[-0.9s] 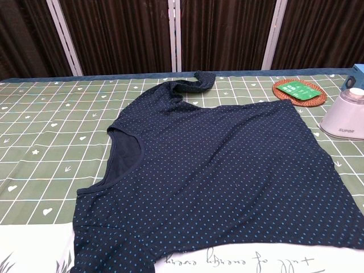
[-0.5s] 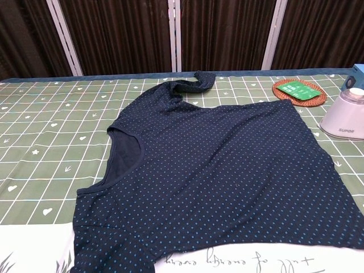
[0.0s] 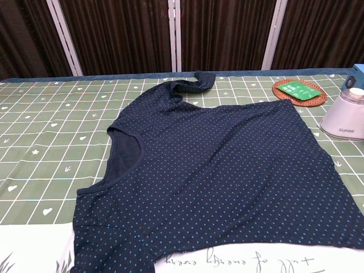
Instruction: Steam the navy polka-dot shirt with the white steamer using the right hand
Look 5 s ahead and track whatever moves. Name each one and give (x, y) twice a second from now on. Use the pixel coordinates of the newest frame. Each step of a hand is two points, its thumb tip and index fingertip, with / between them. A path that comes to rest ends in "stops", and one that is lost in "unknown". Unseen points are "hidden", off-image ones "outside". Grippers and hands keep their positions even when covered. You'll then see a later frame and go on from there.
white steamer: (357, 116) (357, 116) (357, 116) (357, 115) (355, 112) (350, 94) (310, 81) (247, 106) (228, 134) (240, 143) (265, 142)
right robot hand: outside outside outside outside outside outside (331, 86)/(307, 60) (278, 104)/(249, 80) (258, 128)/(227, 107) (271, 138)/(240, 119) (296, 134)/(264, 118)

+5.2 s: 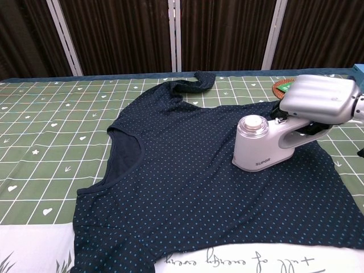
white steamer: (274, 141) (254, 147) (218, 163) (231, 163) (260, 155) (260, 156) (245, 160) (266, 155) (285, 136) (320, 91) (340, 107)
right robot hand: (305, 133)/(273, 117) (284, 136)/(252, 121) (251, 149)/(216, 135) (263, 148)/(229, 135) (292, 143)/(259, 128) (293, 149)/(261, 131) (275, 153)/(242, 135) (298, 148)/(264, 128) (316, 129)/(282, 110) (352, 88)/(323, 67) (362, 96)/(337, 77)

